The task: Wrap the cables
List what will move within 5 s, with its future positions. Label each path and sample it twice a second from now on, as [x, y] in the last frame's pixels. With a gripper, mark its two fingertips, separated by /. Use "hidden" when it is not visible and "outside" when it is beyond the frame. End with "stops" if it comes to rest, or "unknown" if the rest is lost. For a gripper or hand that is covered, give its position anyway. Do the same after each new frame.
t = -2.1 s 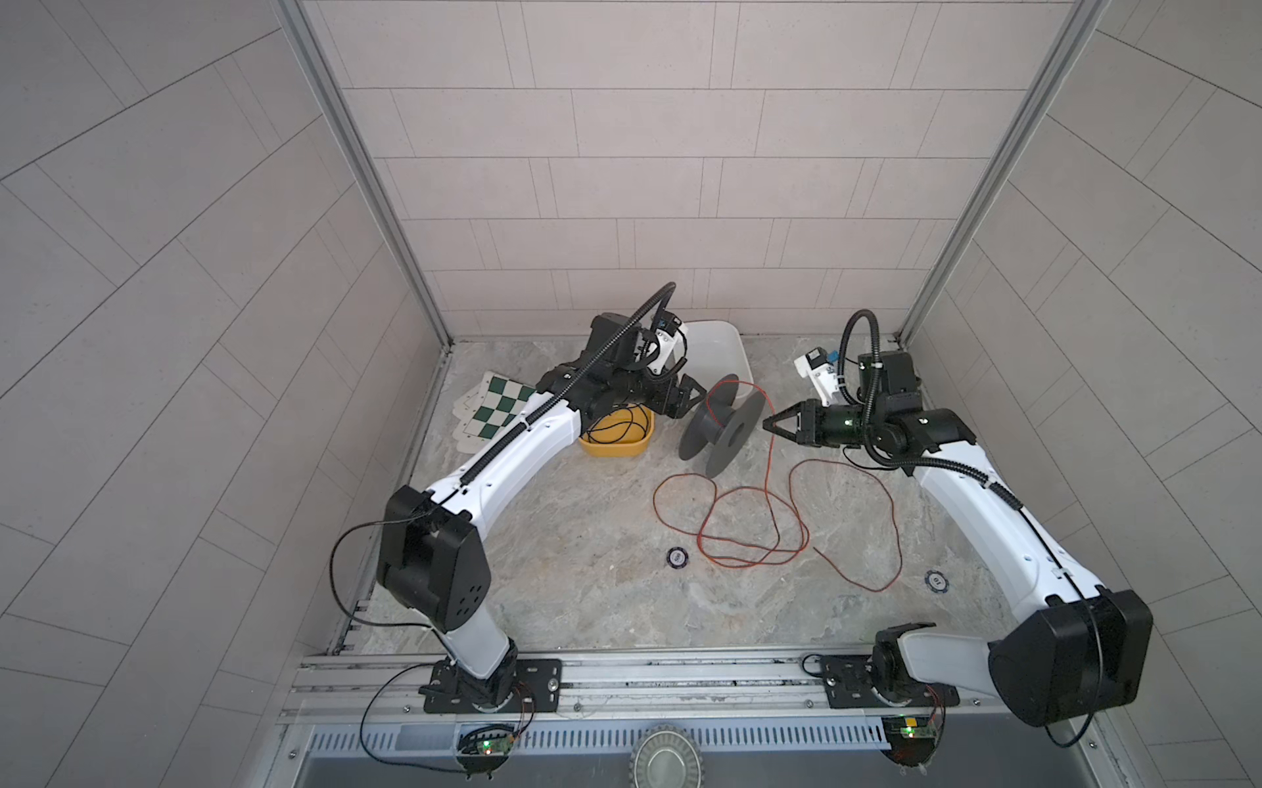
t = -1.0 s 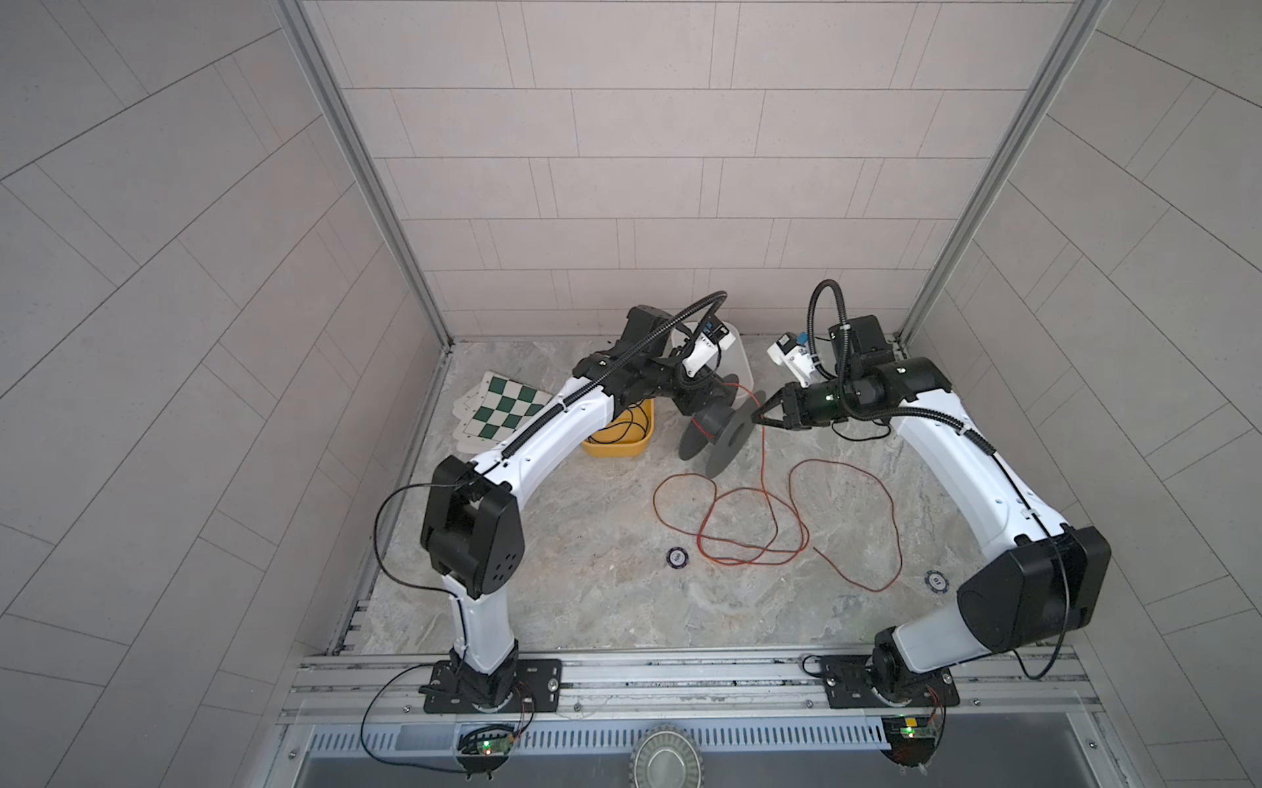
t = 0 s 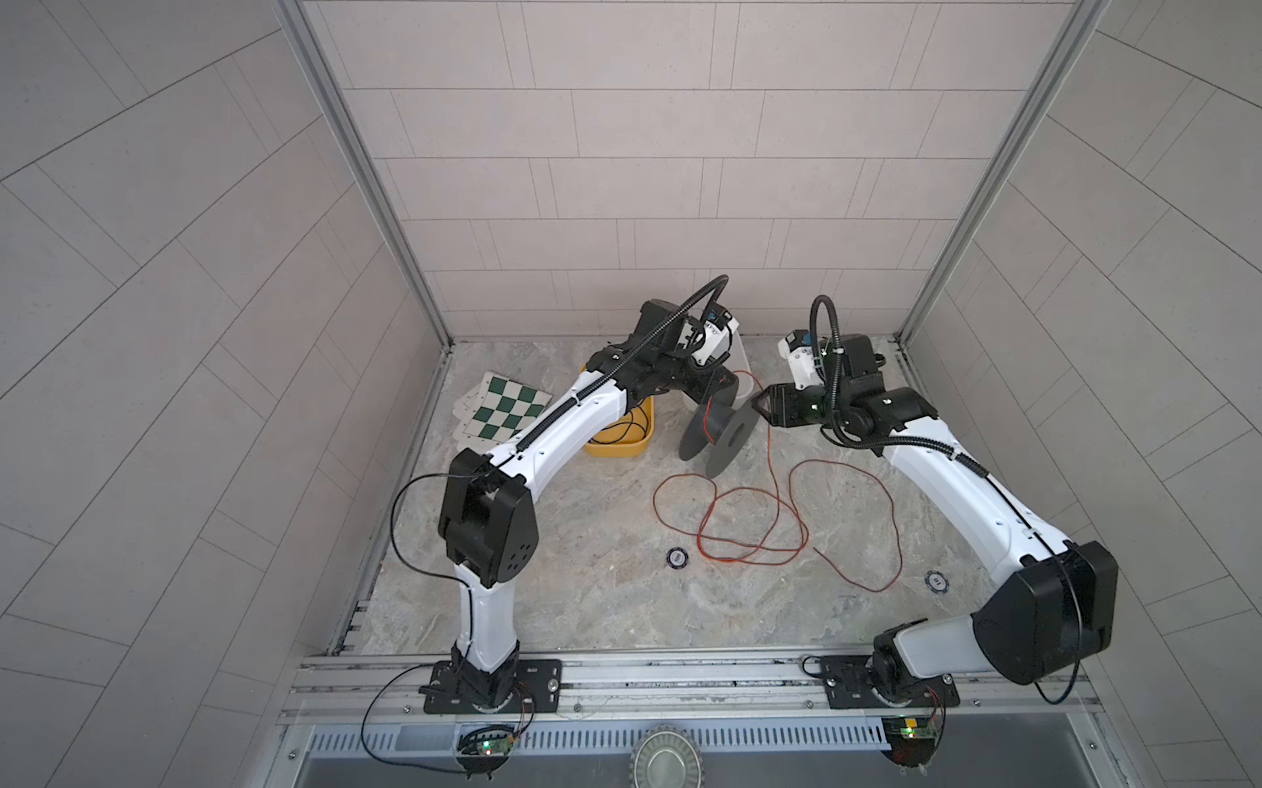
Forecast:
grey spool: [720, 426] [720, 426] [720, 426] [720, 426] [720, 426] [715, 432] [712, 436] [698, 427] [657, 399] [620, 390] [622, 395]
red cable: [775, 504] [775, 500] [777, 493] [775, 494] [775, 494] [775, 496] [774, 499] [769, 496] [757, 480] [741, 457] [739, 457]
left gripper: [732, 390]/[726, 396] [732, 388]/[726, 394] [730, 391]/[724, 398] [725, 398]/[717, 406] [727, 401]/[711, 414] [724, 410]/[704, 422] [719, 414]/[699, 424] [702, 406]/[683, 414] [659, 378]/[640, 388] [622, 364]/[603, 377] [619, 363]/[602, 379]
right gripper: [751, 402]/[753, 406] [765, 410]/[767, 416] [773, 403]/[775, 409] [771, 409]/[773, 415] [765, 413]/[767, 419] [757, 414]/[759, 420] [753, 414]/[755, 420] [747, 412]/[749, 418] [736, 413]/[738, 419] [725, 429]/[729, 435] [711, 428]/[715, 434]

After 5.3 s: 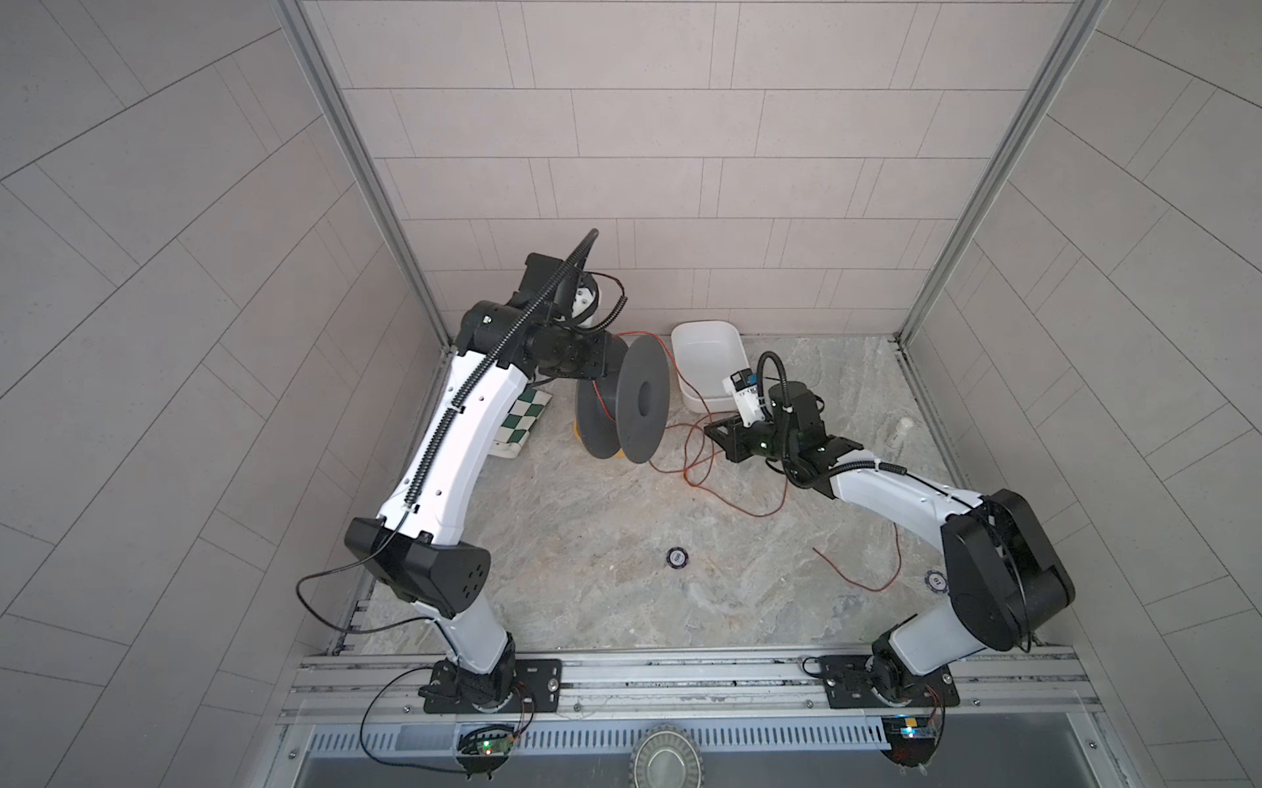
grey spool: [623, 398] [624, 388] [626, 367] [622, 352] [620, 343] [629, 350] [633, 364] [643, 387] [647, 402] [649, 411] [645, 412]
left gripper: [617, 362]/[601, 380] [616, 351]/[601, 372] [607, 332]/[597, 357] [602, 326]/[596, 353] [601, 327]/[598, 353] [618, 338]/[609, 358] [629, 352]/[615, 366] [639, 370]/[624, 378] [644, 380]/[627, 387] stops
right gripper: [702, 427]/[706, 433] [695, 424]/[697, 429] [698, 428]/[700, 432] [684, 441]/[687, 445] [664, 450]/[668, 454] [660, 429]/[664, 433] [664, 404]/[668, 408] [666, 383]/[670, 387] [680, 371]/[683, 376] [692, 360]/[694, 366] [701, 370]/[703, 376]

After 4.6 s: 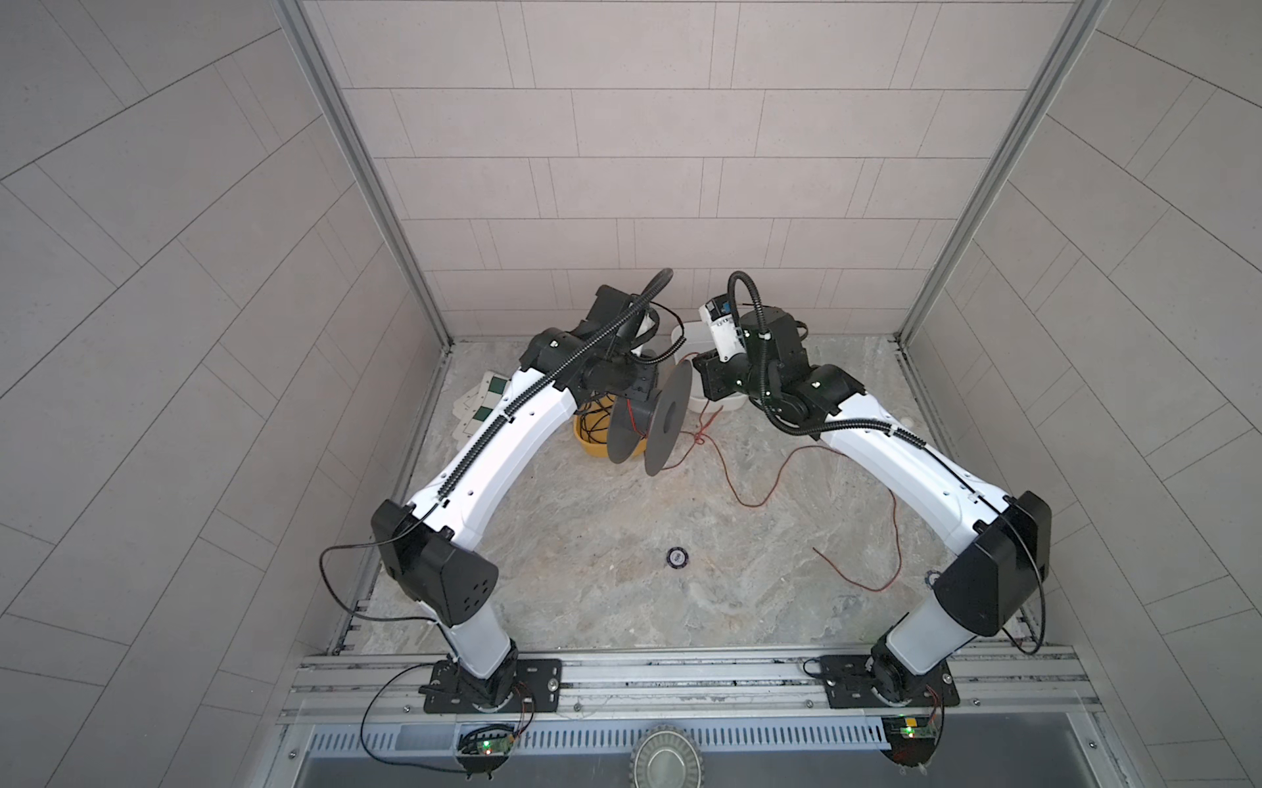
grey spool: [649, 412] [645, 412] [639, 397] [643, 376] [638, 365] [631, 360] [624, 359] [624, 358] [630, 357] [629, 364] [621, 380]
red cable: [747, 463] [747, 465] [744, 461] [743, 461] [742, 463] [739, 467] [734, 475] stops
left gripper: [647, 386]/[629, 392] [643, 378]/[625, 390] [630, 360]/[614, 377] [624, 340]/[613, 362] [615, 333]/[607, 356] [607, 334]/[600, 358] [601, 340]/[596, 362] [605, 345]/[600, 366] [618, 345]/[609, 364] [624, 353]/[609, 364] [619, 366]/[601, 370]
right gripper: [692, 359]/[694, 364] [702, 372]/[704, 378] [698, 393]/[700, 399] [692, 403]/[694, 407] [686, 407]/[688, 412] [677, 419]/[679, 425] [668, 431]/[670, 437] [662, 435]/[666, 439] [664, 437]/[668, 441] [672, 437]/[676, 441] [679, 425]/[683, 428]

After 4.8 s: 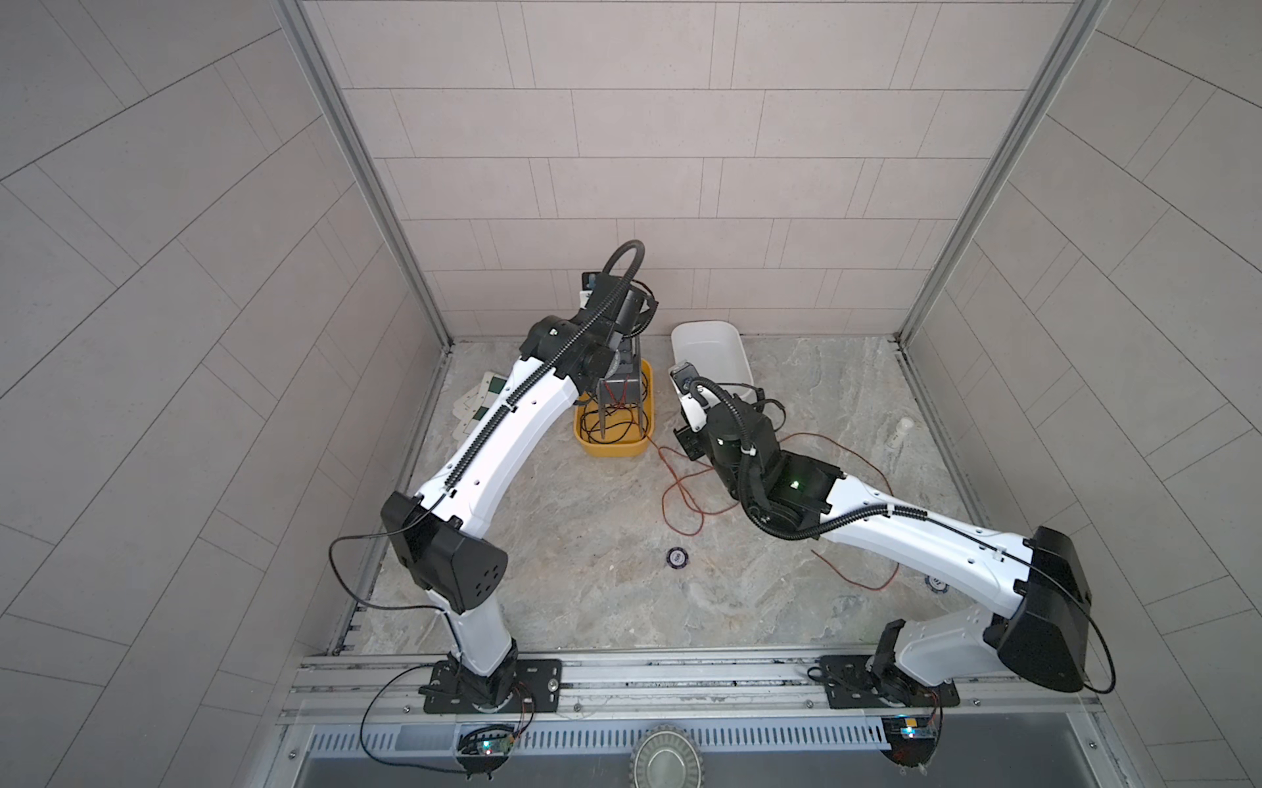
grey spool: [621, 380] [621, 380] [625, 378] [629, 374] [633, 376] [631, 372] [603, 349] [571, 333] [571, 336] [585, 339] [594, 340]
red cable: [735, 481] [735, 481] [736, 481] [738, 479] [739, 479] [739, 471] [794, 451] [832, 448] [827, 452] [823, 457] [821, 462]
left gripper: [619, 366]/[601, 370] [619, 366]/[602, 370] [621, 360]/[603, 366] [621, 351]/[604, 364] [625, 351]/[607, 364] [619, 345]/[603, 361] [588, 322]/[575, 344] [555, 310]/[544, 333] [552, 313]/[543, 337] [562, 313]/[553, 338] [569, 313]/[561, 339]
right gripper: [674, 429]/[678, 433] [689, 417]/[693, 421] [703, 441]/[704, 447] [708, 438]/[710, 444] [684, 447]/[686, 451] [694, 435]/[696, 441] [792, 420]/[794, 426] [846, 428]/[849, 435] [814, 432]/[824, 444] [743, 433]/[764, 457] [691, 433]/[719, 464]

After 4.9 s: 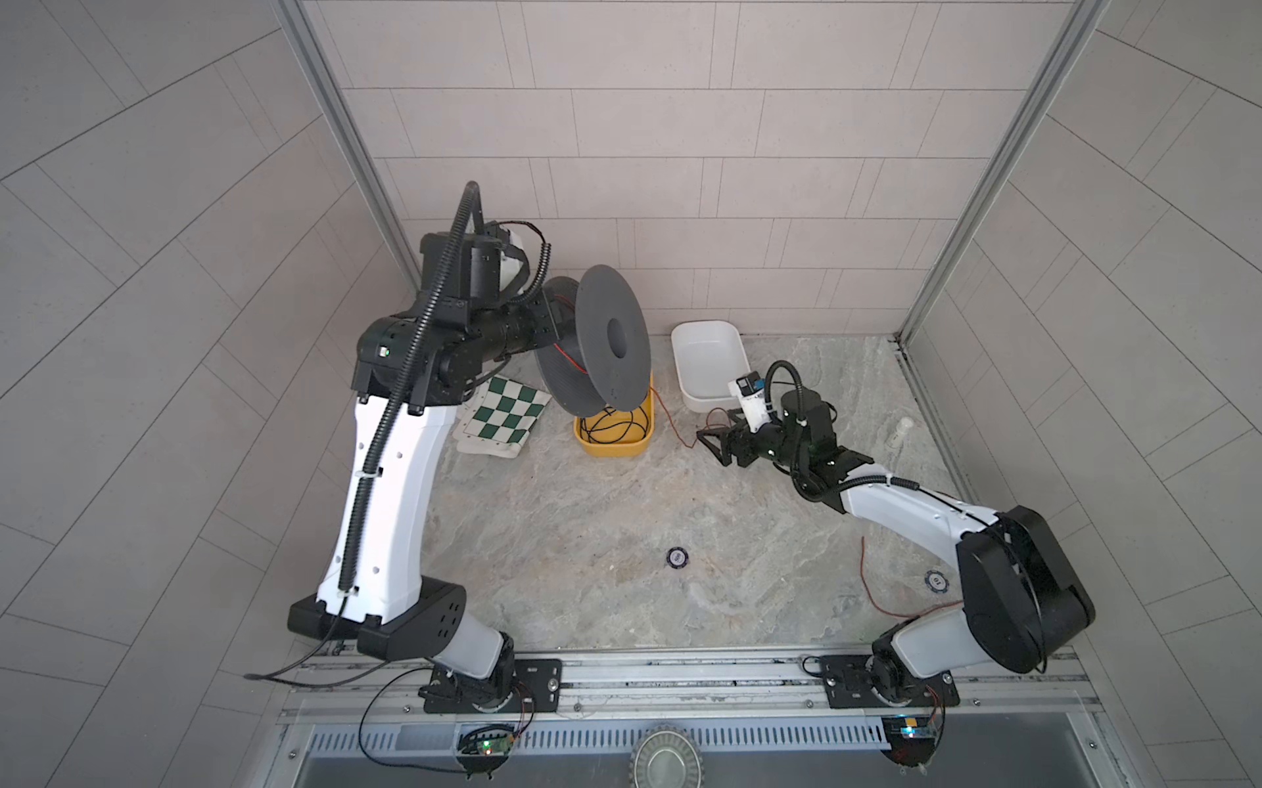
grey spool: [594, 341] [597, 340] [599, 339] [596, 331] [607, 327] [618, 331] [636, 357] [642, 379] [644, 389] [644, 398] [637, 386]
red cable: [820, 461] [822, 463] [822, 465] [819, 463] [817, 467] [815, 474] [807, 497] [805, 491] [807, 484] [809, 476] [807, 469]
left gripper: [568, 313]/[560, 339] [570, 312]/[562, 338] [572, 311]/[564, 337] [570, 309]/[564, 335] [585, 309]/[580, 335] [600, 318]/[595, 342] [629, 347]/[616, 361] [638, 365]/[623, 375] [638, 366]/[622, 379] [637, 365]/[620, 381] [621, 345]/[607, 368]
right gripper: [696, 433]/[724, 465] [677, 433]/[705, 461] [668, 433]/[679, 444] [676, 450]/[680, 456] [662, 486]/[666, 492] [657, 507]/[661, 511] [664, 484]/[668, 488] [681, 438]/[685, 442] [686, 412]/[690, 418] [690, 388]/[694, 395] [690, 400]/[696, 406]

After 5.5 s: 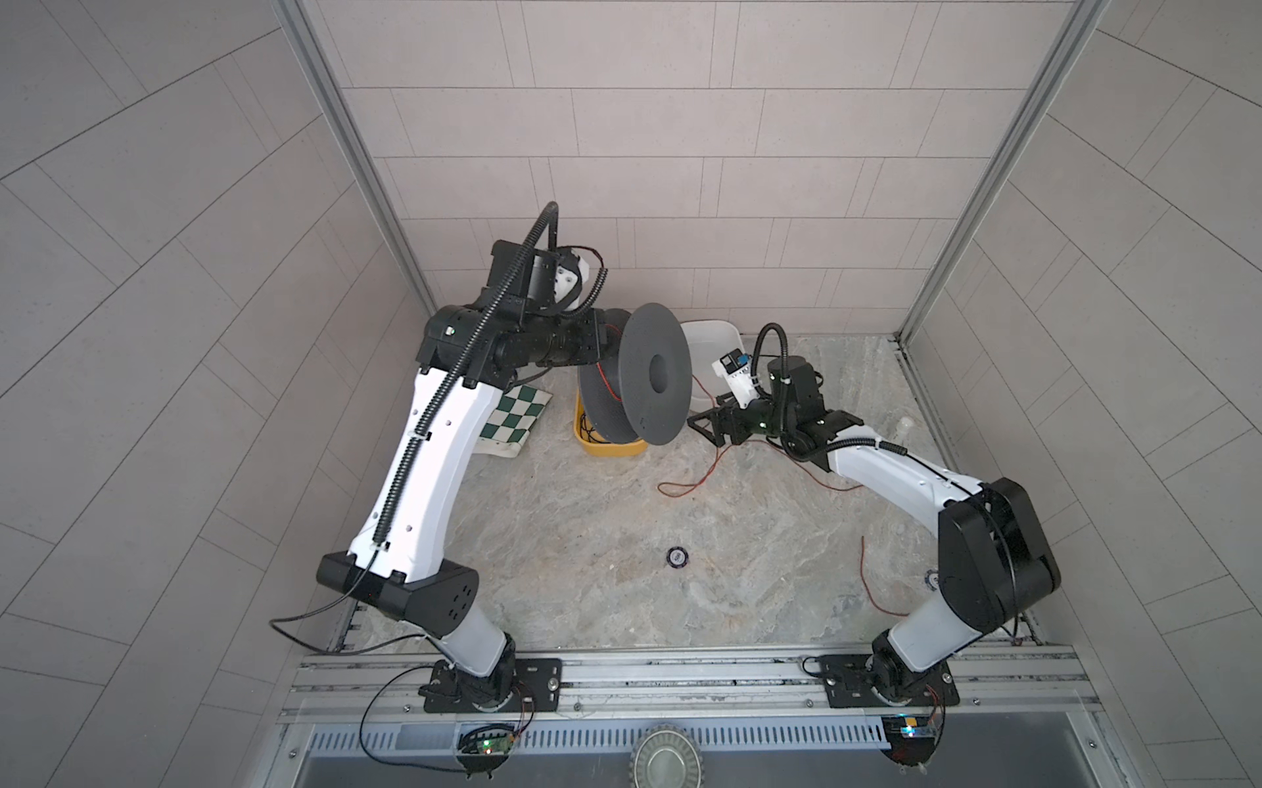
grey spool: [635, 374] [629, 364] [631, 362] [618, 347] [597, 333] [591, 336] [599, 351] [614, 370] [630, 396] [639, 410] [640, 415]
left gripper: [613, 333]/[601, 359] [603, 325]/[594, 353] [602, 324]/[594, 351] [587, 315]/[582, 343] [570, 318]/[568, 343] [571, 326]/[566, 349] [590, 341]/[578, 355] [614, 357]/[596, 364] [630, 376]/[612, 381] [637, 380]/[620, 388] [635, 378]/[617, 390]
right gripper: [686, 420]/[692, 426] [690, 431]/[694, 437] [687, 431]/[691, 437] [691, 435]/[693, 441] [679, 463]/[683, 468] [667, 475]/[671, 479] [663, 457]/[666, 461] [666, 414]/[670, 418] [675, 381]/[679, 385] [684, 378]/[688, 383] [692, 391]/[696, 397]

